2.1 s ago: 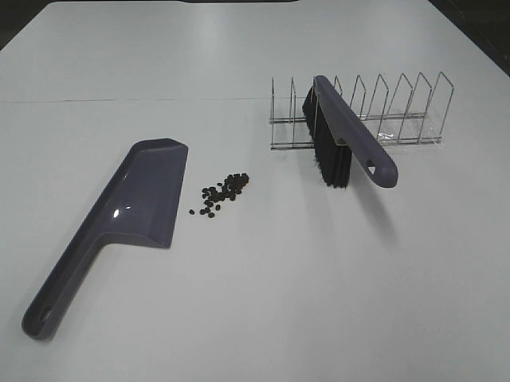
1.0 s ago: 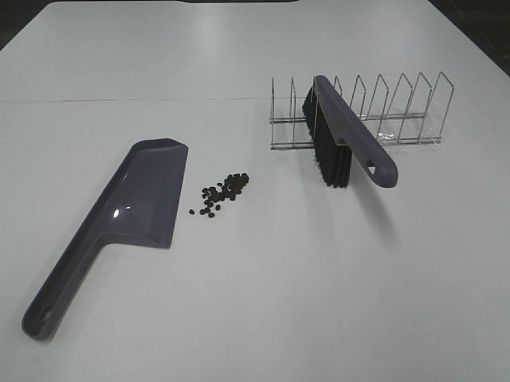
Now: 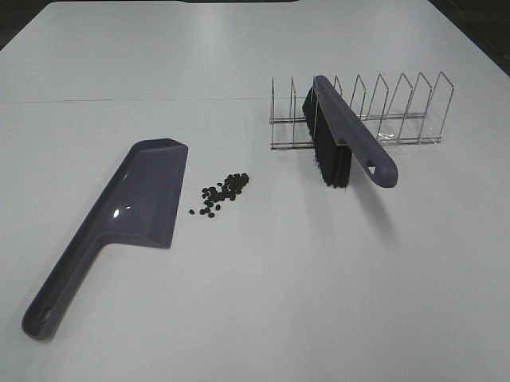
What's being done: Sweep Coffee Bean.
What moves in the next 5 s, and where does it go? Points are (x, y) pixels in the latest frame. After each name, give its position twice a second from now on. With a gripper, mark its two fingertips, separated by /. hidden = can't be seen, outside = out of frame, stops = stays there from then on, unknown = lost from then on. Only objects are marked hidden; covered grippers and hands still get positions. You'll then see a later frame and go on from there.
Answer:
left gripper: outside outside outside outside outside outside outside (36, 254)/(97, 264) (45, 256)/(105, 265) (50, 255)/(109, 263) (65, 255)/(99, 260)

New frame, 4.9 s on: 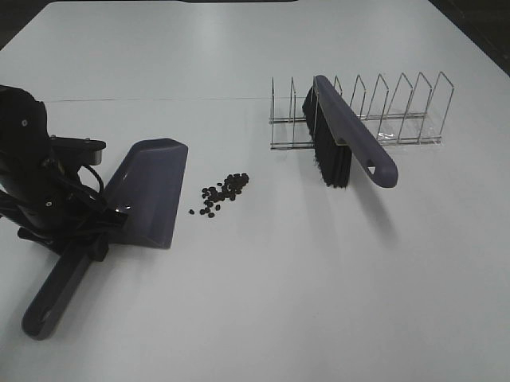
purple-gray dustpan: (118, 219) (115, 218) (114, 219) (112, 221) (104, 228) stops
left gripper: (65, 255)/(100, 260) (68, 256)/(93, 260) (67, 257)/(91, 262) (64, 260)/(90, 266) (54, 269)/(81, 275) (54, 272)/(82, 278) stops
right gripper: outside outside outside outside (440, 123)/(508, 127) (386, 112)/(463, 118) (332, 99)/(396, 110) (308, 124)/(364, 130) (311, 131)/(367, 135) (318, 137)/(363, 137) (327, 141)/(354, 138)

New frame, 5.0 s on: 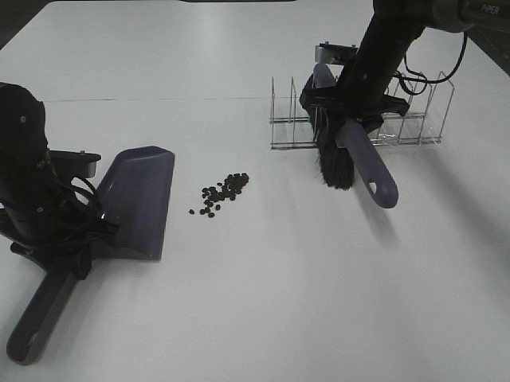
purple-gray dustpan: (104, 231) (104, 231) (104, 230) (105, 229) (113, 232) (113, 232) (114, 232) (115, 230) (116, 229) (117, 228) (121, 224)
purple-gray brush with black bristles: (346, 136) (353, 131) (368, 122) (360, 138) (339, 168) (322, 181) (313, 193) (309, 188) (342, 170) (340, 175) (320, 193)
left gripper: (54, 273)/(82, 279) (54, 273)/(82, 279) (55, 273)/(83, 279) (57, 273)/(86, 278) (64, 274)/(92, 280) (65, 273)/(92, 279) (65, 273)/(92, 279) (66, 271)/(94, 277) (67, 270)/(95, 276) (68, 268)/(96, 274) (72, 263)/(100, 269)
right gripper: (327, 141)/(354, 138) (336, 138)/(361, 133) (350, 134)/(377, 127) (340, 151)/(367, 140) (322, 179)/(344, 166) (304, 192)/(328, 179) (296, 204)/(320, 193) (292, 199)/(318, 189) (326, 184)/(348, 170) (324, 188)/(345, 174) (304, 205)/(327, 194)

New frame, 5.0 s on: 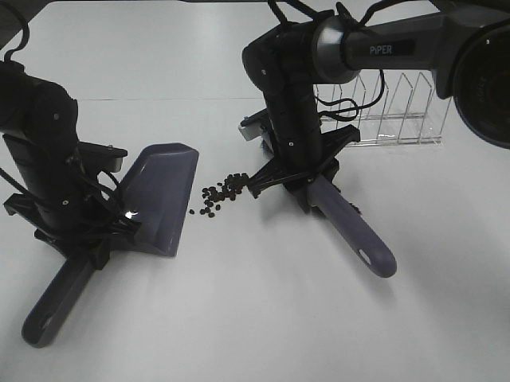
purple-gray dustpan: (121, 224) (122, 224) (122, 224) (122, 224) (121, 225) (113, 234) (105, 244) (98, 254) stops
purple-gray brush with black bristles: (320, 193) (281, 209) (198, 228) (188, 199) (186, 174) (234, 180) (283, 185) (293, 203) (246, 244) (171, 250) (148, 221)
dark coffee beans: (222, 193) (221, 194) hidden hidden (153, 213) (133, 219) (113, 225) (104, 236) (104, 236) (104, 236) hidden
left gripper: (72, 263)/(100, 269) (73, 262)/(100, 268) (73, 262)/(100, 268) (73, 261)/(100, 267) (71, 262)/(99, 268) (62, 272)/(90, 279) (53, 283)/(81, 290) (44, 293)/(73, 302) stops
right gripper: (304, 205)/(327, 194) (262, 226)/(287, 215) (174, 238)/(203, 232) (168, 209)/(198, 200) (170, 184)/(200, 174) (216, 190)/(246, 177) (262, 196)/(292, 181) (271, 215)/(301, 200) (225, 257)/(254, 245) (149, 259)/(182, 254) (130, 229)/(164, 223)

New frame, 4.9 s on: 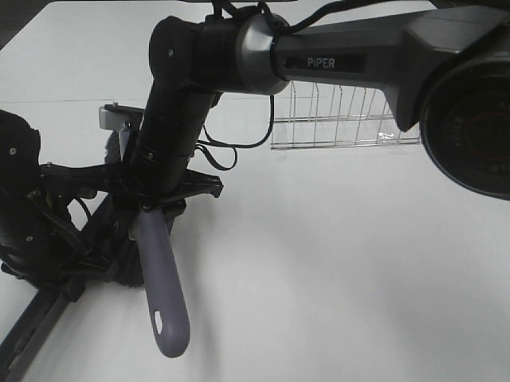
purple-gray brush with black bristles: (142, 230) (163, 196) (177, 154) (263, 135) (385, 186) (409, 188) (399, 180) (389, 172) (385, 161) (366, 141) (361, 134)
dark coffee beans: hidden (104, 236) (104, 236) (105, 236) (106, 236) (106, 237) (106, 238) (106, 239) (106, 240) (105, 246) (104, 249)
left gripper: (44, 293)/(73, 302) (44, 293)/(73, 302) (44, 293)/(73, 302) (44, 293)/(74, 302) (47, 295)/(78, 303) (49, 297)/(79, 305) (49, 298)/(79, 306) (49, 298)/(79, 306) (48, 300)/(78, 308) (44, 307)/(76, 315) (42, 310)/(74, 318)
right gripper: (126, 236)/(159, 232) (142, 207)/(177, 198) (160, 165)/(194, 153) (244, 147)/(278, 137) (357, 200)/(391, 184) (387, 203)/(418, 188) (377, 195)/(407, 182) (368, 186)/(397, 176) (365, 174)/(393, 165) (349, 150)/(376, 144) (344, 144)/(372, 138)

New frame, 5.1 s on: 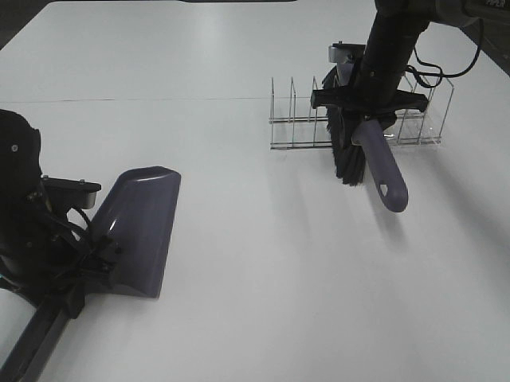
purple-gray dustpan: (97, 263) (97, 263) (97, 264) (97, 265) (101, 257) (130, 223) (143, 208) stops
dark coffee beans: (104, 249) (104, 249) (103, 250) (103, 251) (102, 251) (117, 228) (123, 219) stops
left gripper: (42, 310)/(73, 318) (42, 310)/(73, 319) (42, 311)/(73, 319) (42, 311)/(73, 320) (49, 305)/(79, 312) (83, 264)/(110, 270) (70, 226)/(108, 229) (30, 195)/(85, 196) outside outside outside
right gripper: (344, 143)/(371, 138) (344, 148)/(371, 142) (337, 137)/(371, 133) (329, 126)/(371, 124) (333, 82)/(379, 85) (336, 43)/(384, 49) outside outside (486, 93)/(508, 97) outside outside

